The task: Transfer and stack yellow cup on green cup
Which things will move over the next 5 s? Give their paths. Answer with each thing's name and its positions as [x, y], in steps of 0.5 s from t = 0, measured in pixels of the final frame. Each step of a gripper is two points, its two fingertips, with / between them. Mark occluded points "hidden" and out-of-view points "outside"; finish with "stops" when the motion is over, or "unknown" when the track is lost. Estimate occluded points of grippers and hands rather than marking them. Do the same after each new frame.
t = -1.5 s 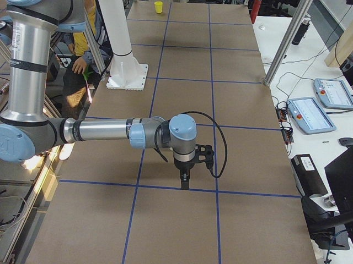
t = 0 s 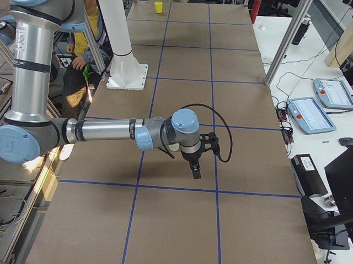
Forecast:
robot's left gripper: outside outside outside outside outside outside outside [159, 3]/[166, 2] [158, 5]/[165, 4] stops
robot's right gripper: [193, 158]/[197, 176] [193, 158]/[197, 176] [193, 160]/[196, 178] [192, 161]/[195, 179] [190, 163]/[192, 181] [189, 163]/[192, 181] [189, 162]/[192, 180] [189, 162]/[192, 180] [189, 162]/[192, 180] [189, 161]/[192, 180] [187, 159]/[190, 178]

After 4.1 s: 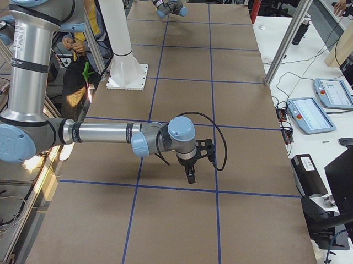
robot's left gripper: [157, 5]/[164, 4] [157, 6]/[164, 4] [156, 7]/[163, 5] [156, 7]/[162, 5] [154, 6]/[160, 4] [153, 7]/[159, 4] [153, 6]/[157, 4] outside outside outside outside
robot's right gripper: [189, 161]/[192, 180] [189, 161]/[192, 180] [187, 158]/[189, 176] [183, 158]/[185, 176] [183, 156]/[184, 175] [183, 156]/[185, 175] [183, 157]/[185, 175] [183, 157]/[184, 176] [183, 157]/[185, 177] [184, 157]/[185, 176] [186, 154]/[187, 173]

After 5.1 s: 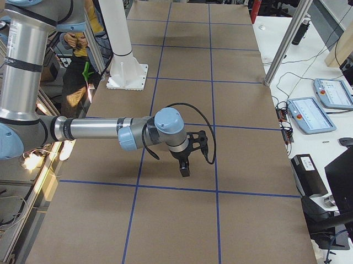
yellow cup: hidden hidden [229, 1] [221, 9] [211, 19] [201, 30] [193, 40] [193, 42] stops
robot's left gripper: outside outside outside [229, 12]/[224, 15] [216, 22]/[208, 24] [200, 39]/[191, 40] [198, 45]/[188, 45] [198, 46]/[188, 47] [197, 46]/[188, 47] stops
robot's right gripper: [186, 154]/[188, 173] [188, 146]/[191, 164] [193, 138]/[198, 156] [203, 128]/[209, 146] [214, 115]/[220, 131] [217, 80]/[221, 95] [206, 56]/[207, 69] [196, 41]/[196, 54] [190, 38]/[190, 51] stops

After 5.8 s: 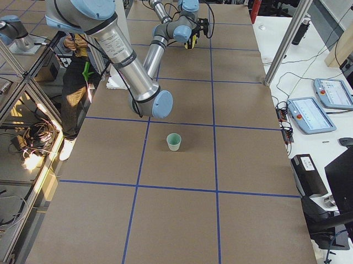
yellow cup: [190, 42] [190, 42] [191, 43] [191, 43] [191, 41] [191, 43] [192, 44] [198, 50] [207, 58] [220, 70] [223, 77]
robot's left gripper: [195, 43]/[185, 44] [195, 43]/[185, 45] [195, 45]/[186, 46] [196, 45]/[186, 47] [196, 45]/[186, 47] [196, 44]/[185, 46] [197, 44]/[184, 46] [199, 43]/[186, 45] [208, 41]/[196, 45] [217, 41]/[208, 46] [218, 30]/[212, 37]
robot's right gripper: [189, 40]/[189, 49] [189, 43]/[189, 48] [188, 43]/[189, 49] [188, 46]/[189, 48] [189, 47]/[189, 49] [190, 46]/[190, 48] [192, 46]/[192, 46] [195, 52]/[195, 52] [207, 60]/[207, 61] [218, 72]/[218, 72] [223, 79]/[223, 79]

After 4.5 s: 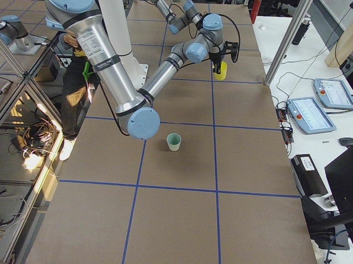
yellow cup: [220, 71] [223, 77] [220, 87] [207, 101] [194, 116] [182, 126] [176, 131] [175, 133] [173, 135] [173, 138] [174, 140]
robot's left gripper: [217, 41]/[209, 46] [218, 30]/[212, 37] [213, 10]/[209, 17] outside/[204, 2] outside outside outside outside stops
robot's right gripper: [218, 72]/[218, 73] [223, 79]/[223, 80] [224, 86]/[224, 86] [218, 94]/[218, 95] [197, 116]/[197, 116] [180, 131]/[180, 131] [176, 132]/[176, 132] [174, 133]/[174, 134] [173, 136]/[173, 136] [173, 136]/[173, 137] [174, 130]/[174, 140]

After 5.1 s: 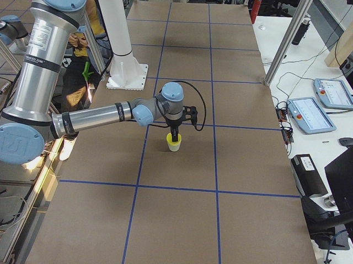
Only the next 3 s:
robot's right gripper: [174, 128]/[175, 140] [185, 127]/[186, 142] [192, 142]/[196, 159] [180, 167]/[182, 186] [169, 175]/[169, 196] stops

